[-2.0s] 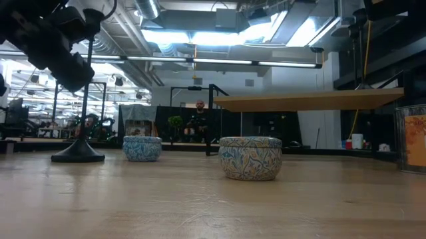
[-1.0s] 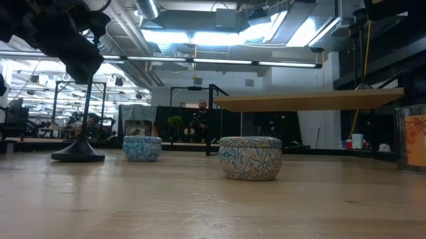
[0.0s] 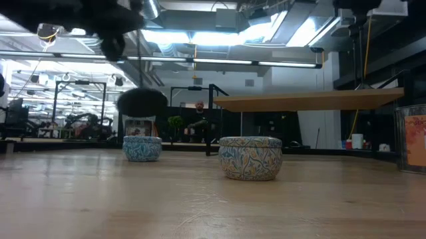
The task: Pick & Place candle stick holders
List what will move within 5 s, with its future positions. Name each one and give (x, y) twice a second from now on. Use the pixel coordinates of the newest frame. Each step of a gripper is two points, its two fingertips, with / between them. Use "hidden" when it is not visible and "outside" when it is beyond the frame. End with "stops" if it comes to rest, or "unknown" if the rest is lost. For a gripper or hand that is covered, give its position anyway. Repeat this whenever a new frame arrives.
black candlestick holder: (140, 53) (213, 44) (271, 46) (279, 45) (280, 41) (282, 44) (291, 50) (316, 44) (348, 31) (354, 39) (354, 45)
robot's left gripper: (146, 22)/(146, 21) outside outside outside outside outside outside outside outside (275, 9)/(275, 9) (275, 9)/(275, 9)
robot's right gripper: (355, 8)/(331, 18) (319, 18)/(307, 26) (286, 33)/(280, 40) (271, 32)/(267, 38) (271, 42)/(269, 44) (273, 50)/(272, 50) (278, 59)/(277, 59) (307, 39)/(306, 40) (342, 26)/(341, 27) (348, 54)/(348, 54) (350, 60)/(350, 60)

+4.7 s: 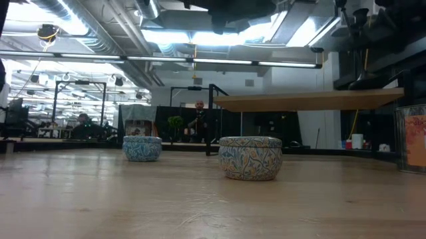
black candlestick holder: (354, 45) (354, 45) (353, 45) (355, 45) (361, 44) (367, 44) stops
robot's right gripper: (349, 58)/(350, 58) (350, 60)/(350, 60) (350, 61)/(350, 61) (351, 61)/(351, 62) (353, 65)/(355, 69) (354, 65)/(356, 70) (355, 46)/(356, 53) (356, 35)/(356, 44) (348, 14)/(349, 30) (344, 1)/(347, 15) outside

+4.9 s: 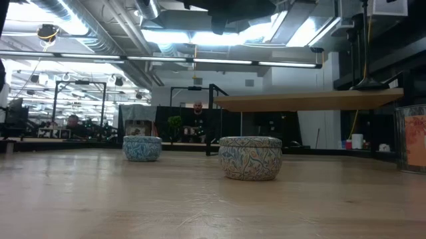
robot's right gripper: outside outside (365, 31)/(365, 31) (367, 53)/(366, 53) (364, 56)/(364, 56) (364, 59)/(364, 59) (364, 59)/(364, 59) (364, 59)/(364, 59) (372, 59)/(371, 59) (406, 52)/(406, 52) (419, 46)/(419, 46)

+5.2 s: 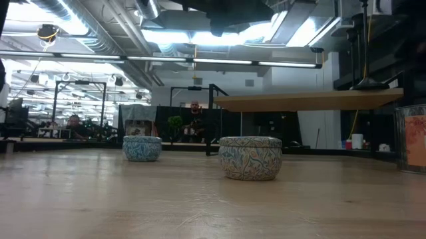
ribbed glass jar with orange tag: (422, 139) (422, 139) (422, 139) (422, 139) (406, 139) (336, 138) (301, 137) stops
robot's left gripper: (274, 15)/(274, 15) (276, 8)/(276, 7) (276, 8)/(276, 7) (276, 8)/(276, 7) (276, 8)/(276, 7) (276, 6)/(276, 6) (277, 4)/(277, 4) (277, 3)/(277, 3) stops
robot's right gripper: outside outside outside outside outside (347, 126)/(347, 126) (294, 94)/(294, 94) (316, 52)/(316, 52) (378, 24)/(378, 24) outside (407, 13)/(407, 13)

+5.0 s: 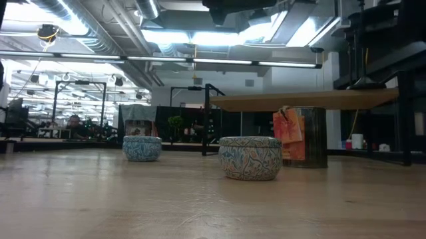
robot's right gripper: (407, 13)/(407, 13) (406, 31)/(406, 31) outside outside outside outside outside stops

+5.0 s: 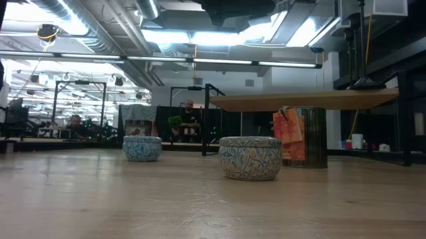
robot's left gripper: (275, 8)/(275, 8) (275, 8)/(275, 8) outside outside outside outside outside (301, 3)/outside (332, 50)/(342, 46) (327, 63)/(340, 59) (315, 98)/(327, 99)

